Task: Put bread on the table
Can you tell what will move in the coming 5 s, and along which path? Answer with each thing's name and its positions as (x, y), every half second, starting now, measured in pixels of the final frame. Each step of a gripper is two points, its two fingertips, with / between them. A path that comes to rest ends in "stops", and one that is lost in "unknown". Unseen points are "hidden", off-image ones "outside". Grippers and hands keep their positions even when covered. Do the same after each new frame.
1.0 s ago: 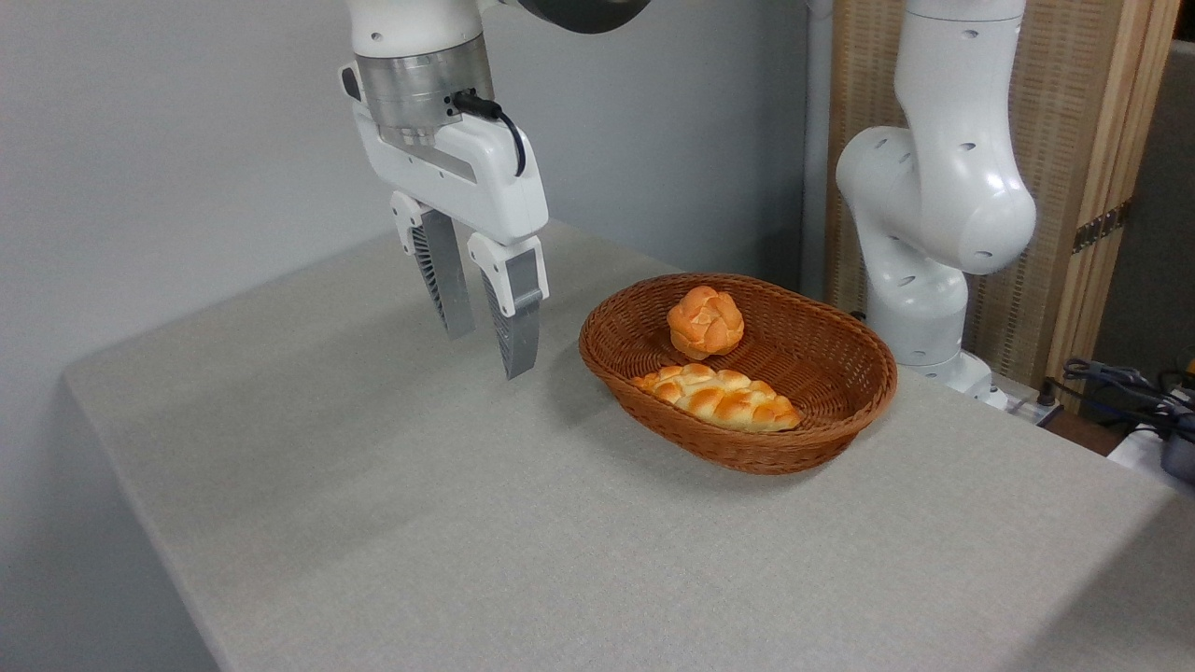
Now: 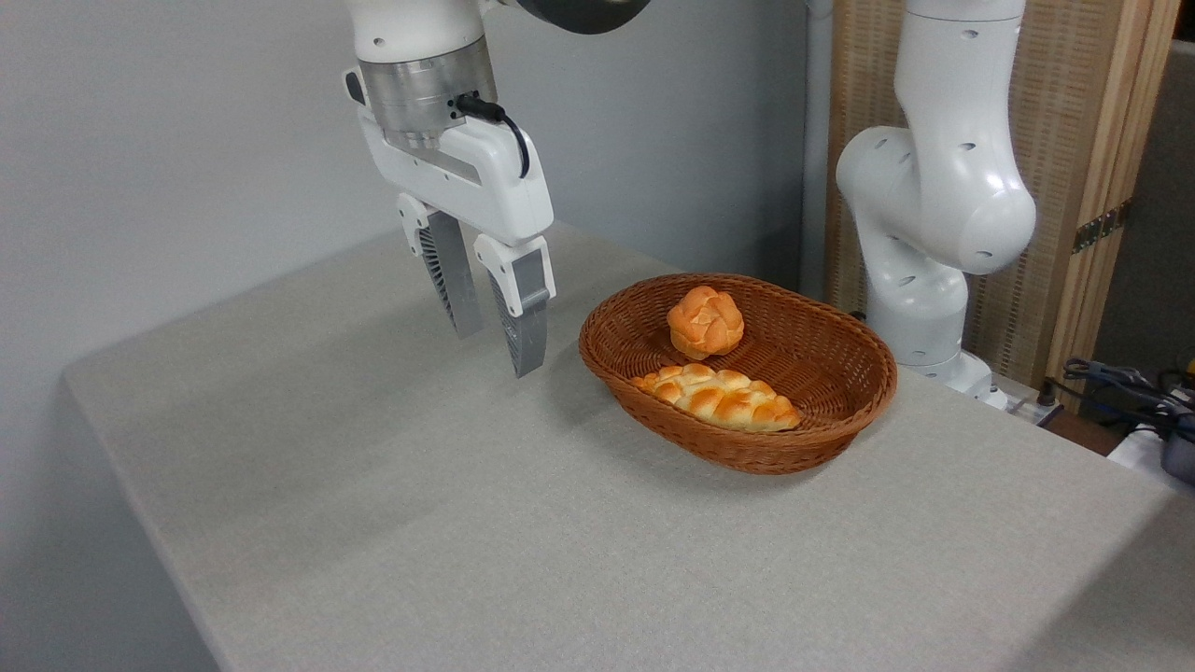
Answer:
round orange bread roll: (706, 323) (706, 323) (706, 323) (706, 323) (706, 323) (710, 327) (712, 327) (713, 327) (710, 327) (707, 327) (680, 337)
robot gripper: (527, 371)/(467, 334) (568, 362)/(512, 327) (609, 353)/(556, 319) (654, 341)/(609, 312) (699, 329)/(662, 306) (729, 335)/(699, 312) (730, 339)/(702, 315) (731, 345)/(704, 320) (724, 341)/(703, 322) (717, 338)/(702, 324) (688, 346)/(676, 335)

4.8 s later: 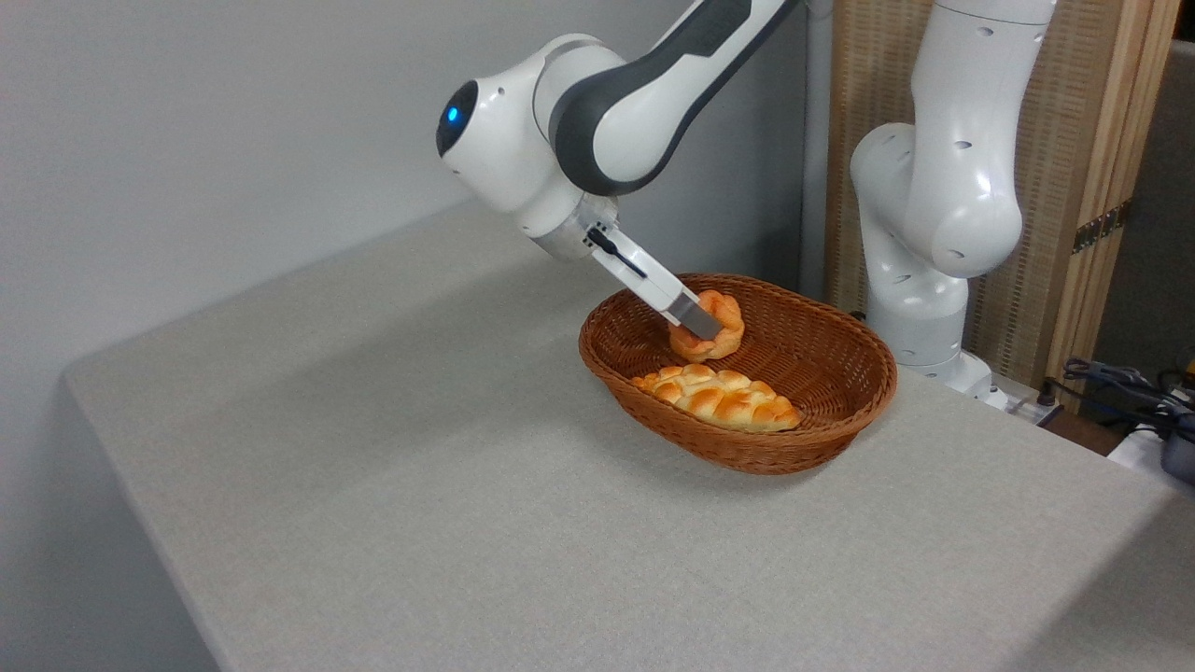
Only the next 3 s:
round orange bread roll: (706, 327) (642, 353) (578, 380) (521, 407) (500, 429) stops
robot gripper: (713, 336)/(702, 325) (651, 361)/(638, 349) (588, 387)/(574, 374) (536, 411)/(517, 395) (519, 420)/(483, 389) (470, 397)/(426, 354) (454, 394)/(398, 351)

